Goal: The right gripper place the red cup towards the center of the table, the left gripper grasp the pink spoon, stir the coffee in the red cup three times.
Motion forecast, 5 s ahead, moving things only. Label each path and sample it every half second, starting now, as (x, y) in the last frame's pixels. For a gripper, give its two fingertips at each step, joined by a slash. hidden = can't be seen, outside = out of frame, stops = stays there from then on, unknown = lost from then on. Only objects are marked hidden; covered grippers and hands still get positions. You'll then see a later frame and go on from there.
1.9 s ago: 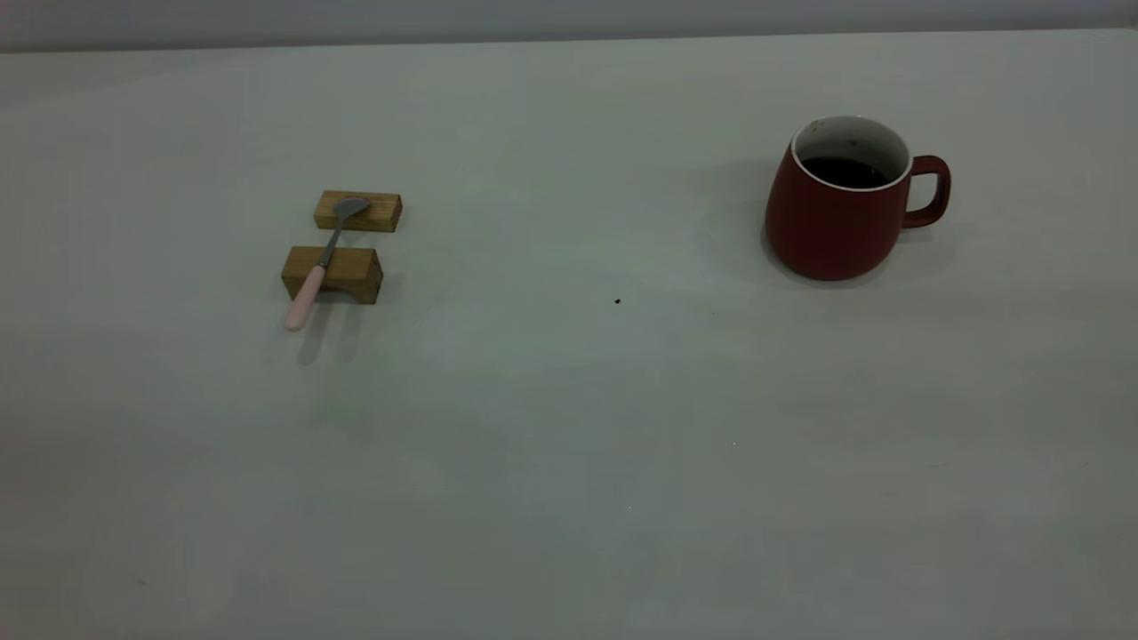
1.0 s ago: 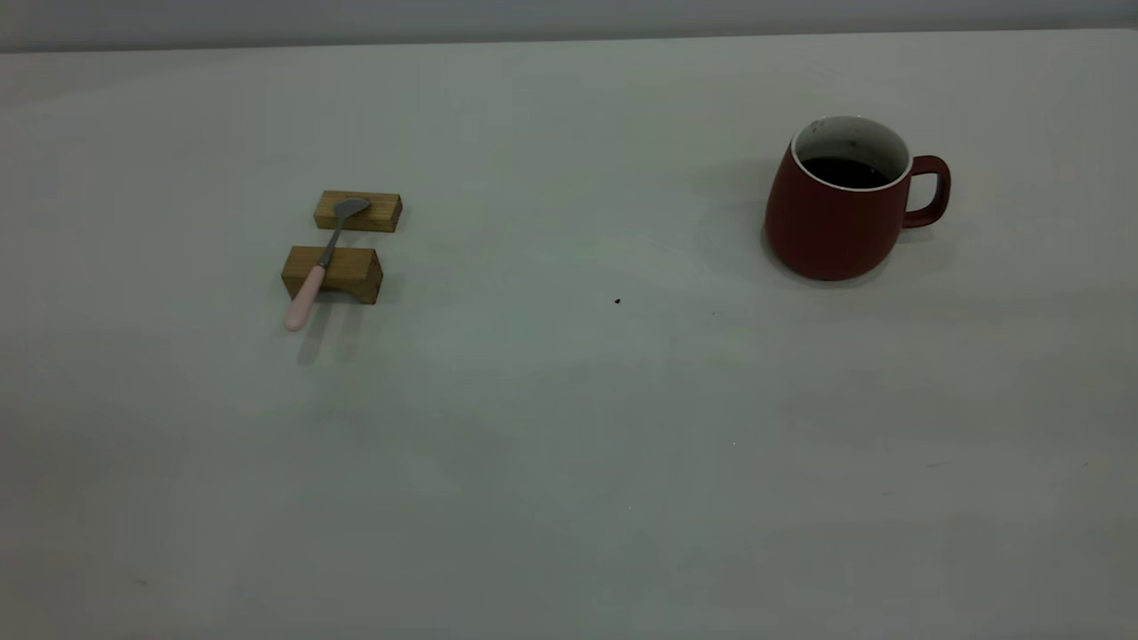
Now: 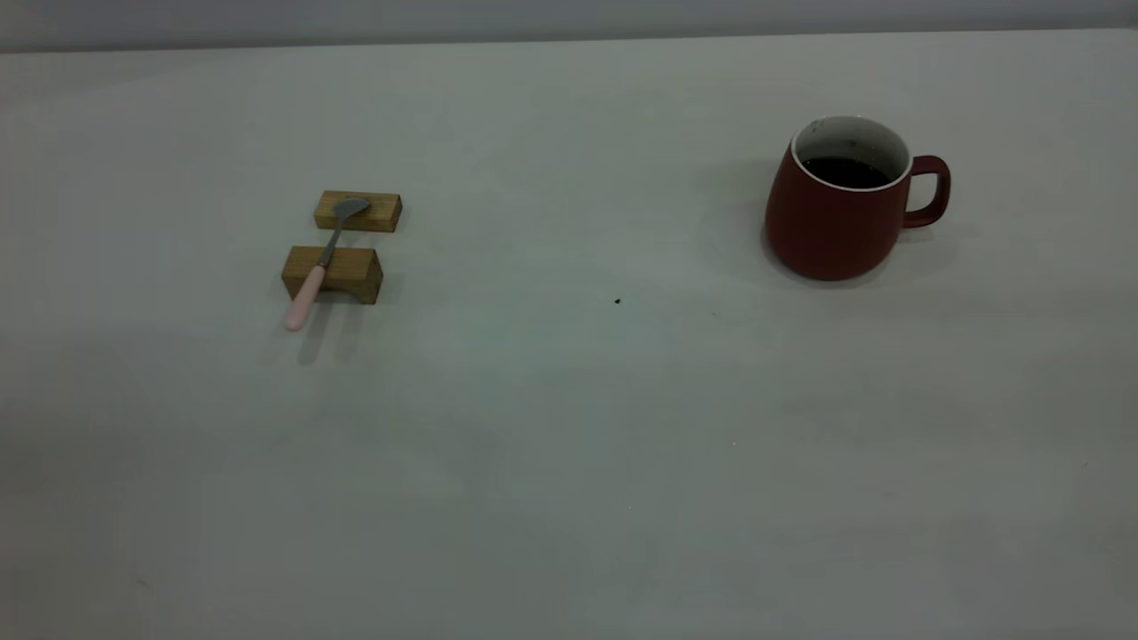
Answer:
red cup with coffee: (846, 199) (846, 199) (846, 199) (846, 199) (846, 199) (846, 199) (785, 195) (672, 201) (586, 203) (576, 203) (576, 203)
right gripper: outside outside outside (958, 135)/(965, 68) (943, 159)/(952, 96) (923, 188)/(934, 131) (841, 218)/(852, 165) (718, 222)/(727, 178) (625, 208)/(638, 169) (563, 64)/(554, 36) outside

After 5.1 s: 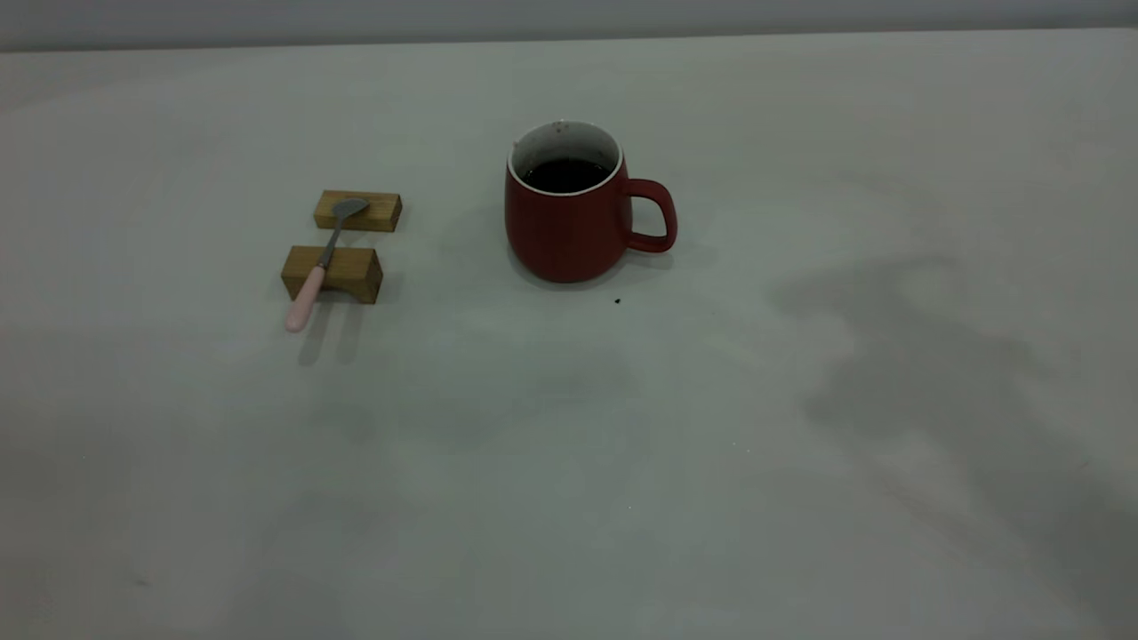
left gripper: outside outside outside outside outside outside outside outside (215, 258)/(285, 254) (246, 277)/(303, 276) (271, 295)/(315, 299)

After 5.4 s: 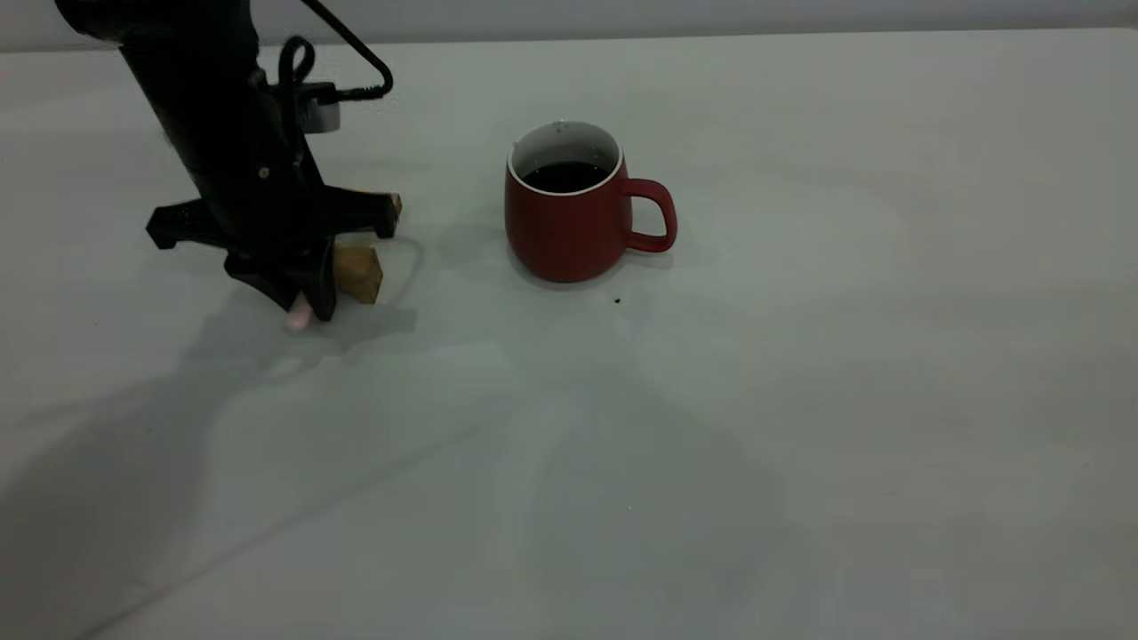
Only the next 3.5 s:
pink-handled spoon: (325, 263) (402, 88) (493, 4) (556, 38) (557, 96) (568, 92) (581, 114) (589, 126)
left gripper: (293, 311)/(325, 318) (429, 122)/(449, 100) outside outside (617, 71)/(628, 50) (630, 69)/(641, 46) (633, 94)/(645, 71) (635, 108)/(647, 85)

